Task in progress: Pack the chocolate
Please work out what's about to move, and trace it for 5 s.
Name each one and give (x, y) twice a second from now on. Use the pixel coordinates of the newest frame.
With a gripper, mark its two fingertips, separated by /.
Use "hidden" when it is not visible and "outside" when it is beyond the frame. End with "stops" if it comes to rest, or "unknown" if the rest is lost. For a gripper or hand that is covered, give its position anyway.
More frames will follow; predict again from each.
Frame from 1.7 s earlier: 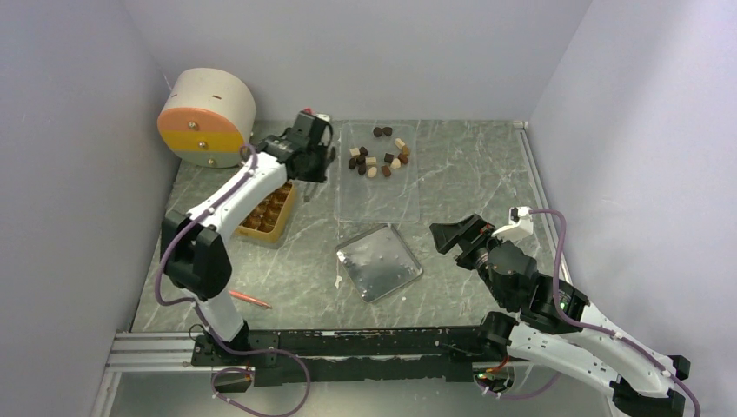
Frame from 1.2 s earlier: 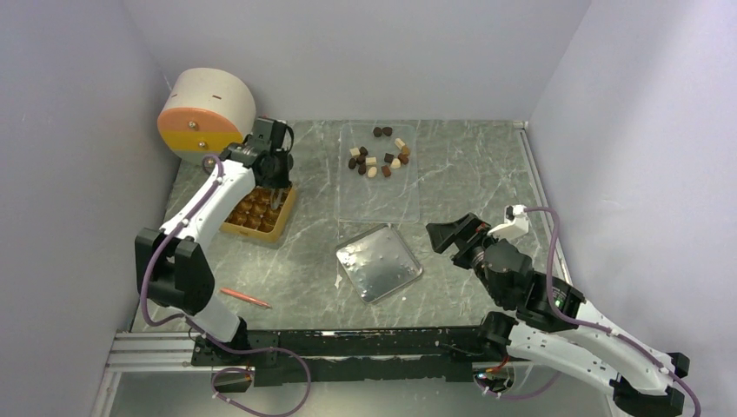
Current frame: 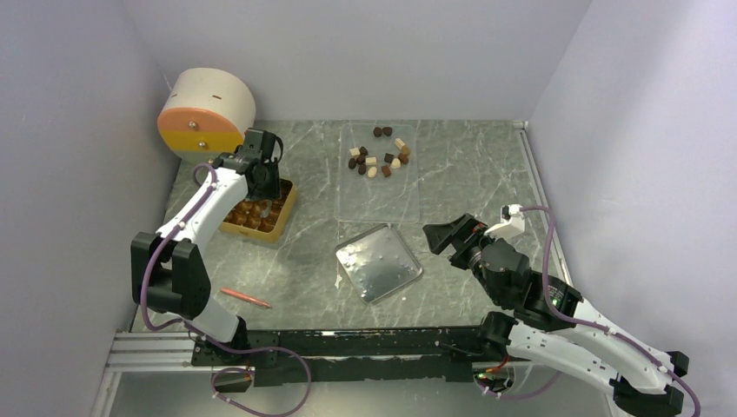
metal tongs with black tips: (268, 195) (277, 183) (290, 173) (324, 170) (339, 170) (343, 170) (343, 171) (342, 172) (336, 174) stops
robot's left gripper: (261, 199)/(274, 197) (264, 189)/(275, 188) (286, 177)/(297, 177) (331, 179)/(341, 181) (334, 178)/(343, 180) (337, 177)/(346, 180) (338, 178)/(346, 180) (338, 178)/(344, 179) (334, 179)/(340, 181) stops

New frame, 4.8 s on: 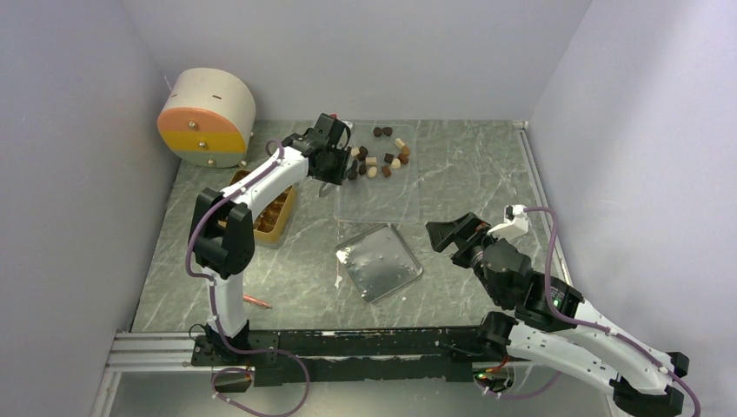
metal tongs with black tips: (335, 174) (336, 177) (337, 180) (337, 183) (327, 183) (303, 184) (280, 194) (277, 200) (276, 197) (286, 183) (314, 170)
dark oval chocolate: (352, 174) (352, 174) (352, 174) (352, 174) (339, 168) (313, 166) hidden hidden hidden hidden hidden
robot's left gripper: (331, 180)/(341, 183) (332, 186)/(342, 188) (334, 191)/(343, 193) (335, 191)/(342, 192) (328, 178)/(334, 179) (300, 189)/(306, 190) (276, 198)/(283, 198) (273, 204)/(282, 204) (272, 205)/(283, 204) (279, 185)/(289, 184) (312, 177)/(321, 178)

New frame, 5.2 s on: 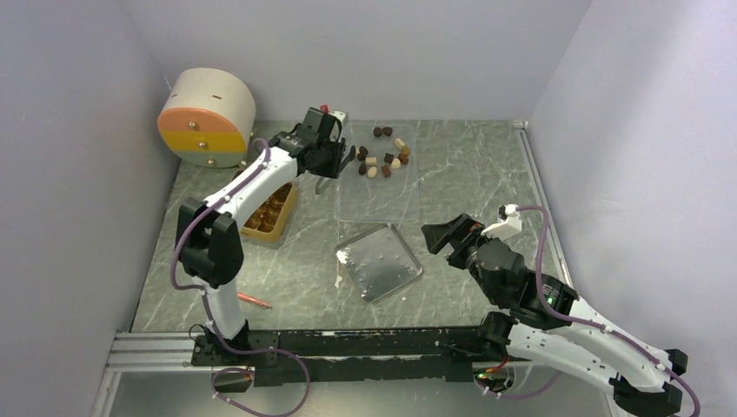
metal tongs with black tips: (332, 168) (342, 170) (345, 173) (346, 177) (344, 180) (341, 184) (329, 186) (298, 186) (270, 200) (265, 212) (267, 209)
dark round chocolate: (362, 169) (362, 169) (362, 169) (361, 169) (359, 168) (356, 167) (343, 168) (308, 167) hidden hidden hidden
robot's left gripper: (329, 172)/(339, 174) (342, 175)/(351, 177) (342, 180)/(351, 182) (343, 186)/(351, 189) (346, 188)/(352, 190) (341, 188)/(346, 189) (329, 189)/(334, 190) (295, 191)/(301, 191) (266, 203)/(272, 203) (264, 218)/(271, 217) (264, 219)/(275, 218)

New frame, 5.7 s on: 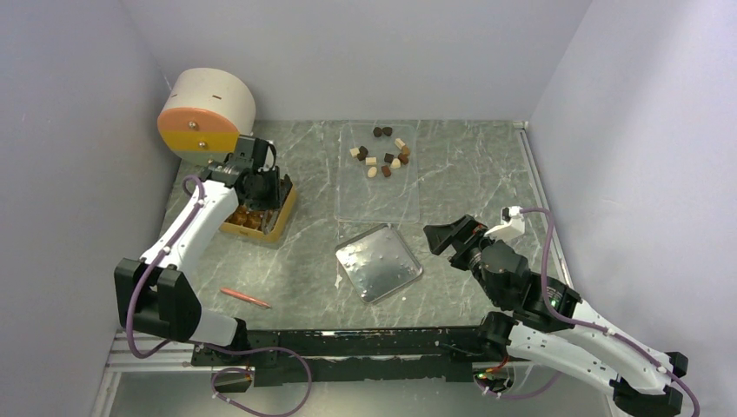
metal tongs with black tips: (271, 204) (307, 191) (339, 181) (352, 182) (353, 185) stops
robot's left gripper: (271, 208)/(281, 207) (299, 186)/(308, 187) (336, 183)/(346, 185) (347, 189)/(356, 191) stops

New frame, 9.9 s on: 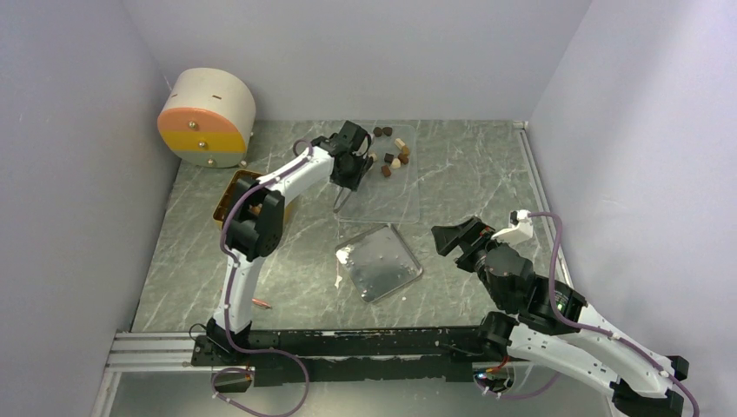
metal tongs with black tips: (351, 184) (350, 190) (350, 191) (351, 190) (361, 192) stops
robot's left gripper: (346, 187)/(355, 190) (346, 193)/(355, 196) (347, 196)/(353, 198) (347, 194)/(353, 196) (356, 195)/(365, 199) (361, 191)/(370, 195) (361, 194)/(371, 198) (363, 195)/(373, 199) (362, 198)/(372, 202) (363, 192)/(373, 195) (365, 196)/(368, 197)

